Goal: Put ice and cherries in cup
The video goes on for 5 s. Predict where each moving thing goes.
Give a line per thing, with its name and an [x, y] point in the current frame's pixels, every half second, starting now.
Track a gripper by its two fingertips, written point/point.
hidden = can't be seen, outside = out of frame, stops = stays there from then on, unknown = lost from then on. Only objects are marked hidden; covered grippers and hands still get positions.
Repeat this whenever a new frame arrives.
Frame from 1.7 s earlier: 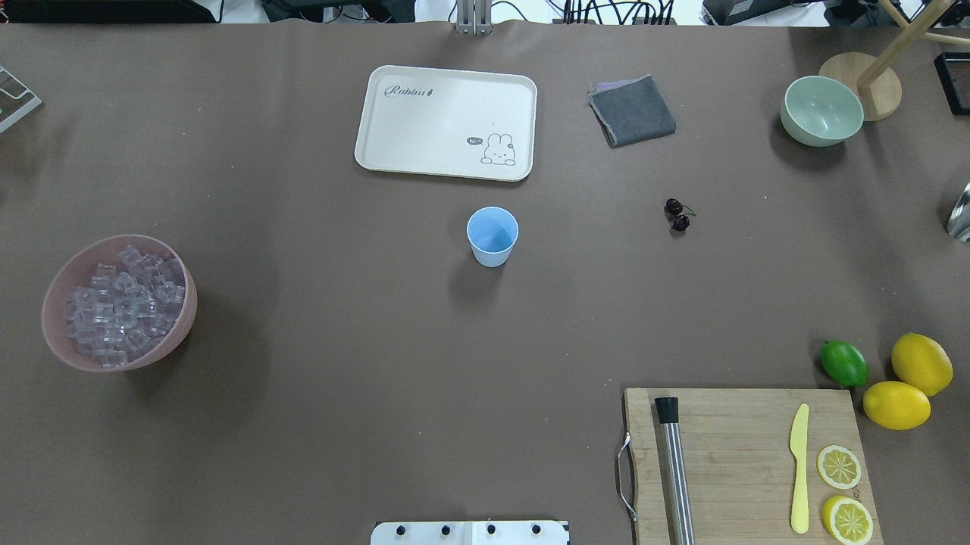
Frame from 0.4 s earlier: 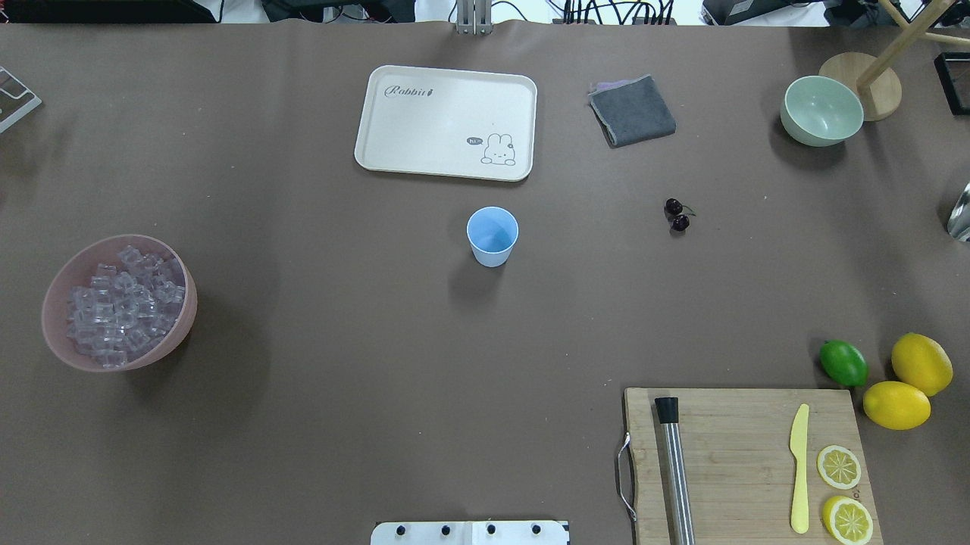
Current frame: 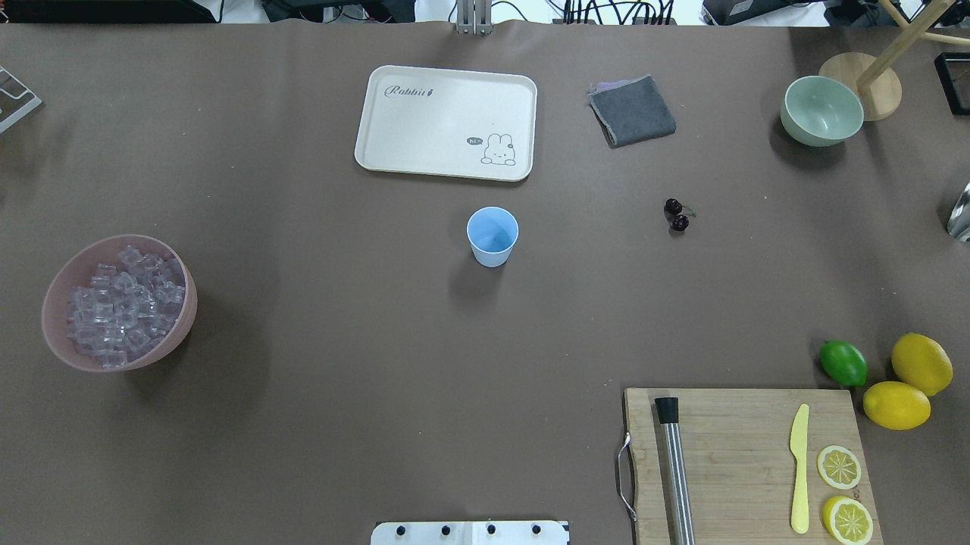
robot's left gripper: outside outside outside outside [22, 96]/[79, 93] [97, 139]/[143, 160] [99, 190]/[132, 222] [108, 239]/[127, 285] [105, 251]/[115, 302] [107, 267]/[111, 320] [112, 282]/[113, 335]
robot's right gripper: outside [849, 140]/[910, 125] [748, 158]/[807, 144] [776, 129]/[839, 119] [859, 103]/[926, 89] [916, 104]/outside [943, 120]/outside [947, 123]/outside [952, 129]/outside [962, 133]/outside outside

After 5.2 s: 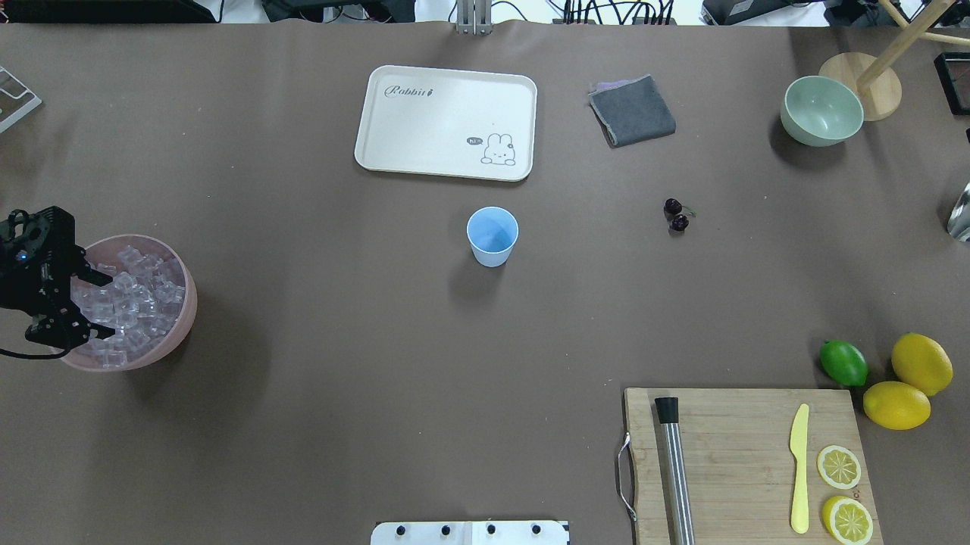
clear ice cube: [106, 310] [106, 310] [108, 309] [117, 298] [176, 254] [299, 192] [412, 173] [464, 197] [487, 215] [491, 224] [494, 232]
robot's left gripper: [111, 285]/[112, 336] [113, 292]/[114, 333] [114, 305]/[115, 323] [117, 299]/[118, 315] [179, 250]/[182, 265] [302, 190]/[309, 203] [411, 167]/[420, 179] [473, 181]/[484, 193] [484, 202]/[495, 214] [487, 205]/[499, 217] [494, 205]/[509, 221]
robot's right gripper: outside outside outside outside outside outside [966, 157]/outside [954, 169]/outside stops

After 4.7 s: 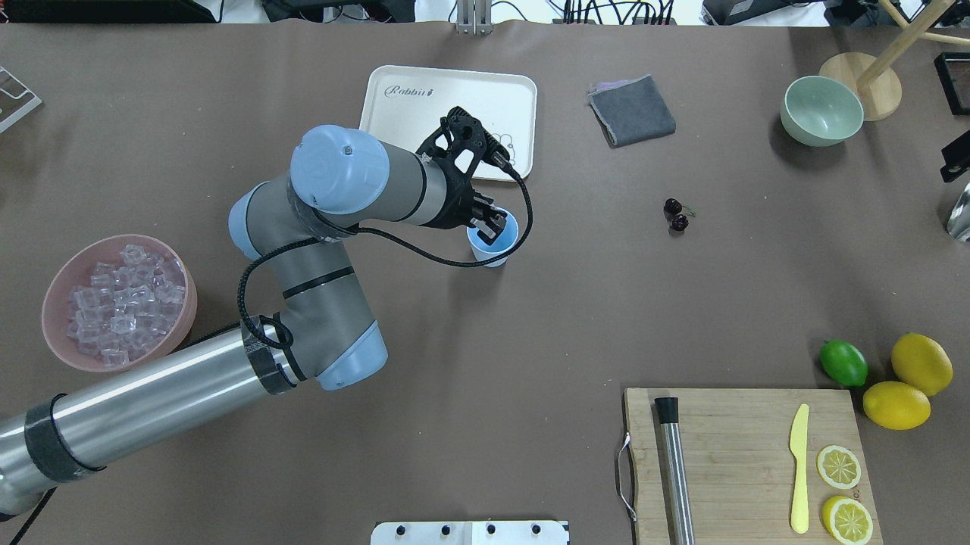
clear ice cube: [494, 226] [493, 237] [493, 245] stops
robot's left gripper: [493, 206]/[504, 218] [493, 200]/[514, 223] [432, 176]/[467, 217] [313, 174]/[339, 221] [192, 178]/[208, 234] [137, 205]/[148, 262] [121, 227]/[131, 282] [141, 254]/[148, 308] [134, 269]/[140, 323] [138, 282]/[142, 313] [136, 278]/[138, 302]
robot's right gripper: [956, 175]/outside [957, 175]/outside [957, 174]/outside [959, 173]/outside [963, 176]/outside [963, 175]/outside [963, 170]/outside [967, 159]/outside stops

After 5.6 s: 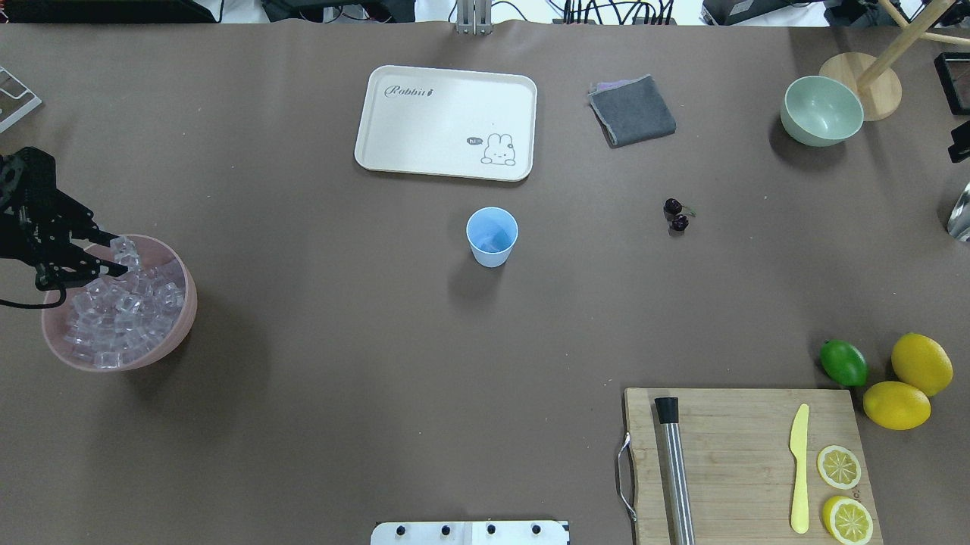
clear ice cube: [123, 253] [204, 189] [326, 179] [421, 201] [482, 215] [489, 216] [491, 214] [491, 222] [490, 231] [490, 239] [490, 239]
robot's left gripper: [127, 248]/[129, 272] [201, 187]/[207, 209] [322, 177]/[333, 197] [420, 198]/[434, 218] [474, 212]/[490, 232] [479, 214]/[496, 233] [484, 210]/[501, 229] [475, 195]/[509, 233] [411, 137]/[448, 177] [245, 78]/[284, 112] [74, 58]/[117, 88]
robot's right gripper: [964, 154]/outside [960, 163]/outside [957, 168]/outside [952, 172]/outside [952, 176]/outside [953, 178]/outside [953, 178]/outside [952, 176]/outside [947, 165]/outside [918, 136]/outside [812, 143]/[873, 123]

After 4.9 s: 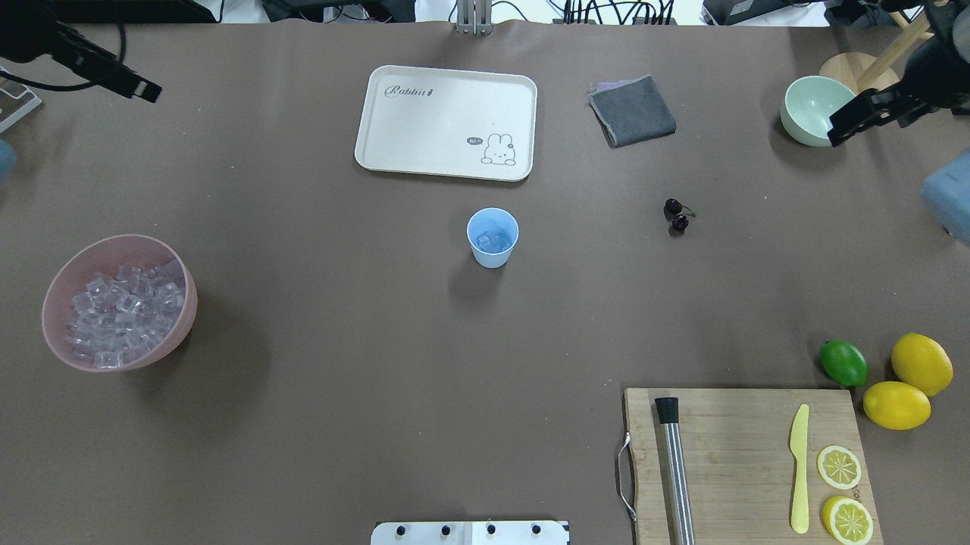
robot's left gripper: [112, 65]/[154, 95] outside/[26, 72] outside/[1, 71] outside outside outside outside outside outside stops
robot's right gripper: [838, 139]/[902, 120] [736, 169]/[794, 148] [690, 198]/[742, 180] [669, 226]/[717, 210] [668, 233]/[713, 216] [668, 235]/[713, 218] [672, 235]/[710, 221] [673, 229]/[694, 222] [680, 223]/[690, 220] [674, 174]/[683, 171] [610, 154]/[618, 152]

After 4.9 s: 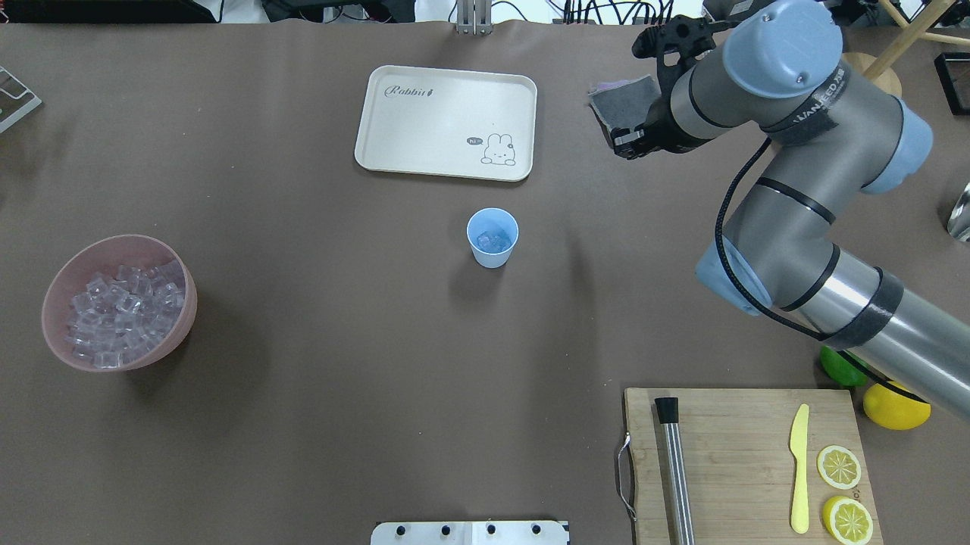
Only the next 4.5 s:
robot's right gripper: [630, 152]/[638, 151] [548, 182]/[556, 180] [512, 220]/[520, 218] [498, 242]/[518, 236] [488, 226]/[542, 211] [592, 119]/[655, 110] [801, 65]/[868, 47] outside outside outside

